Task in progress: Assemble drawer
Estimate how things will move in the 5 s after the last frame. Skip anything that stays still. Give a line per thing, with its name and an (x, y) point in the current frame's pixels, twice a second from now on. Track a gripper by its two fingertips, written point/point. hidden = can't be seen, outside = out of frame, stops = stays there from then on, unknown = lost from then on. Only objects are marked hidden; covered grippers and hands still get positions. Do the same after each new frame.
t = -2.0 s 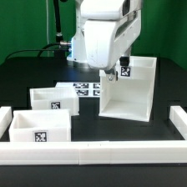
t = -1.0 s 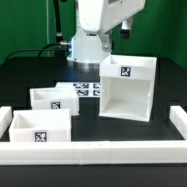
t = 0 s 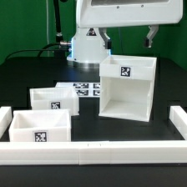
white drawer housing: (127, 87) (127, 87) (127, 87) (126, 87) (124, 88) (124, 88) (122, 94) (123, 101) (130, 101) (141, 99) (153, 98)
gripper: (112, 49)/(143, 46) (124, 53)/(155, 54) (137, 63)/(167, 64) (138, 67)/(162, 68) (150, 67)/(151, 68) (150, 67)/(151, 68) (150, 72)/(152, 72) (156, 80)/(157, 80) (158, 80)/(160, 80) (162, 80)/(163, 80) (168, 82)/(169, 83)

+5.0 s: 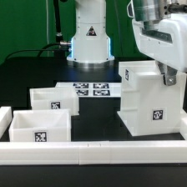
white drawer housing: (153, 98) (160, 106) (163, 110) stops
gripper: (168, 82)/(169, 83) (178, 91)/(178, 92) (182, 96)/(183, 96) (179, 78)/outside (161, 59)/outside (130, 60)/(162, 58) (114, 62)/(147, 59) (77, 74)/(113, 72) (71, 79)/(107, 77) (53, 96)/(88, 93) (51, 114)/(85, 111)

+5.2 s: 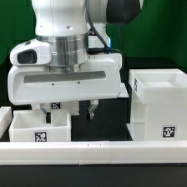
white drawer with knob: (41, 129) (42, 128) (42, 128) (43, 121) (49, 108) (53, 98) (66, 101) (87, 107) (90, 111) (100, 116) (107, 122)
gripper: (50, 121)/(84, 119) (50, 129)/(83, 127) (60, 128)/(74, 127) (67, 122)/(69, 122) (74, 99)/(76, 99) (75, 96)/(77, 96) (76, 94)/(78, 93) (88, 99)/(89, 98) (86, 103)/(86, 103) (86, 106)/(86, 105) (90, 114)/(90, 113)

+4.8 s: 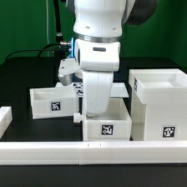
white drawer with knob: (105, 121) (108, 123) (112, 124) (117, 128) (121, 128) (122, 130) (122, 131) (122, 130) (125, 130) stops
gripper: (90, 113)/(90, 112) (93, 116)/(92, 115) (97, 119)/(97, 118) (100, 123)/(100, 122) (102, 123)/(101, 122) (103, 123)/(103, 122) (107, 125)/(107, 124) (105, 125)/(105, 124) (107, 125)/(107, 124) (106, 124)/(105, 123) (106, 113)/(103, 100)

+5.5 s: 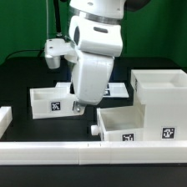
white drawer with knob: (124, 130) (124, 130) (124, 130) (124, 130) (124, 130) (124, 130) (127, 130) (133, 130) (140, 130) (146, 130) (151, 130)
gripper: (78, 110)/(74, 94) (74, 116)/(70, 99) (71, 123)/(68, 105) (72, 129)/(70, 110) (83, 132)/(80, 113) (81, 134)/(79, 117) (84, 135)/(83, 119) (107, 135)/(105, 119) (112, 136)/(108, 119) (115, 137)/(110, 120) (132, 137)/(123, 119)

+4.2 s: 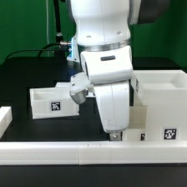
white drawer with knob: (143, 130) (148, 130) (153, 130) (159, 130) stops
gripper: (114, 137)/(110, 120) (124, 137)/(117, 119) (129, 137)/(121, 119) (118, 134)/(111, 115) (81, 108)/(80, 93) (56, 92)/(60, 81) (55, 93)/(62, 81) (38, 83)/(59, 74) (37, 84)/(65, 77) (49, 89)/(77, 85) (57, 96)/(83, 93)

